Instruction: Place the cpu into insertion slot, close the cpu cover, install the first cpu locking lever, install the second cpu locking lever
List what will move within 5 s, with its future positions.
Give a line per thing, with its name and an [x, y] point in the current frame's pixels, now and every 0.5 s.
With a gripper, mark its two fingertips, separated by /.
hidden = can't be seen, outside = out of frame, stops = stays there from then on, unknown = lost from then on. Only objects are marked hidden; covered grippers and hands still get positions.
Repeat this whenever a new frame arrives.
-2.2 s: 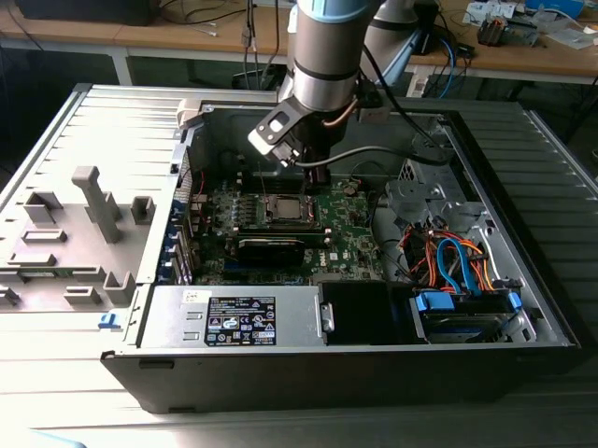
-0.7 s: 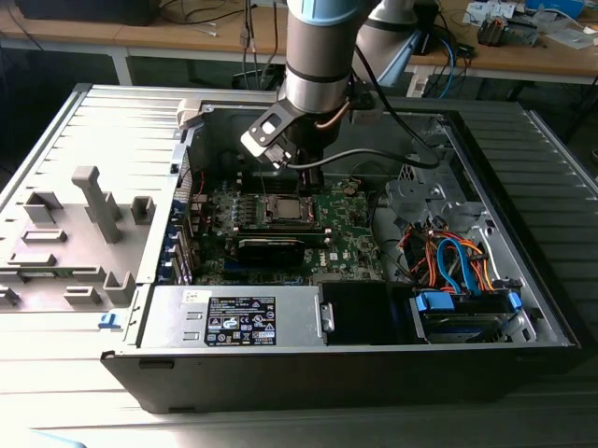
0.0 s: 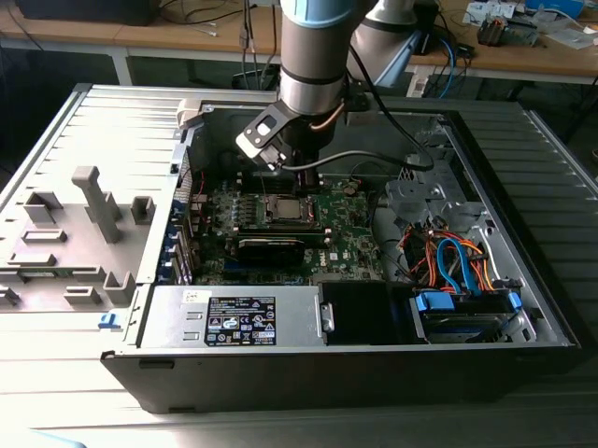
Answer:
metal CPU locking lever: [298, 200] [297, 200] [295, 201] [293, 202] [292, 203] [291, 204] [291, 204] stops
gripper: [300, 196]/[300, 196] [297, 197]/[297, 196] [295, 197]/[295, 197] [292, 198]/[292, 198] [290, 199]/[290, 199] [289, 199]/[289, 199] [289, 200]/[289, 199] stops

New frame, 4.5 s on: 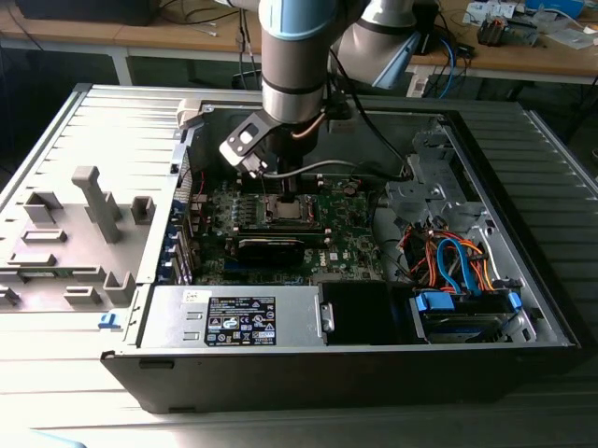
gripper: [287, 201]/[287, 201] [286, 203]/[285, 202] [284, 206]/[284, 206] [280, 207]/[280, 207] stops

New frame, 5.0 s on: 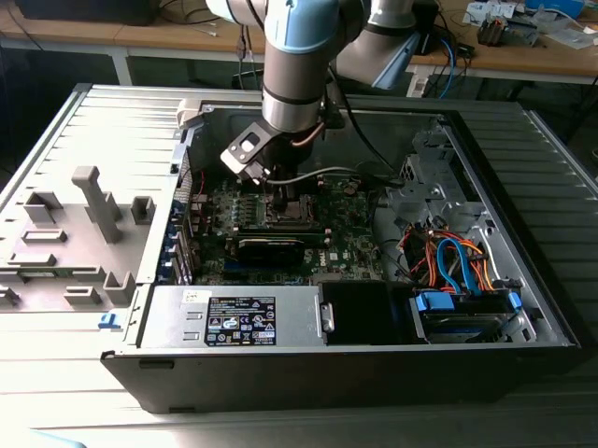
gripper: [279, 209]/[279, 209] [290, 199]/[289, 199] stops

